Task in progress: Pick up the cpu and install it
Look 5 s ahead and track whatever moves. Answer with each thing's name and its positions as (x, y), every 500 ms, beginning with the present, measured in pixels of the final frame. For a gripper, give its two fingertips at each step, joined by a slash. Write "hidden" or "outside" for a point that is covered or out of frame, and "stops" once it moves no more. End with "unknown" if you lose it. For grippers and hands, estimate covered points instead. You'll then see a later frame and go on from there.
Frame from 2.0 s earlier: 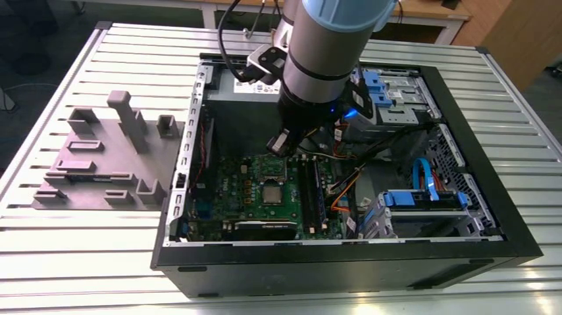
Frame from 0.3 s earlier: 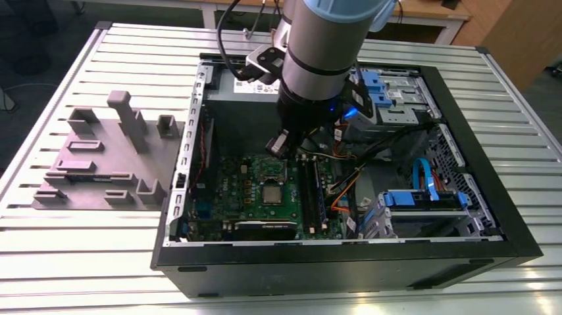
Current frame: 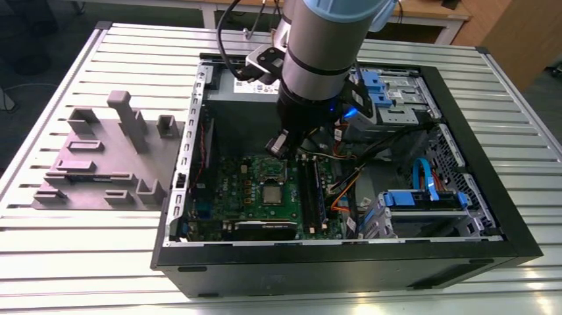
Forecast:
metal CPU socket load plate: (272, 168) (272, 169) (272, 169) (272, 170) (272, 170) (272, 171) (272, 179) (272, 196) stops
gripper: (289, 157)/(289, 158) (289, 158)/(289, 158) (289, 159)/(289, 159) (289, 160)/(289, 160) (289, 161)/(289, 161) (289, 163)/(289, 163) (289, 164)/(289, 165) (288, 167)/(288, 167) (281, 169)/(281, 169) (274, 173)/(273, 173) (271, 177)/(271, 177)

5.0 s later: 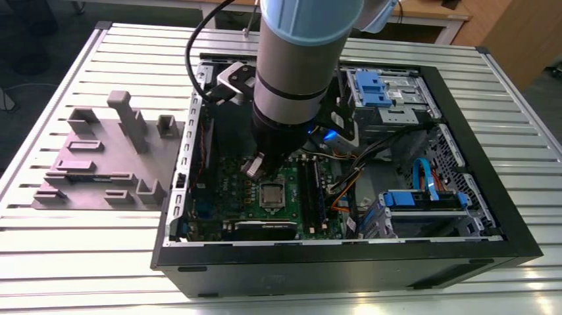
gripper: (271, 177)/(271, 177) (271, 178)/(271, 178) (271, 178)/(271, 178) (272, 178)/(272, 178) (280, 178)/(280, 178) (288, 176)/(288, 176) (293, 173)/(293, 173) (296, 168)/(296, 168) (298, 163)/(298, 163) (301, 158)/(301, 159) (301, 156)/(301, 156)

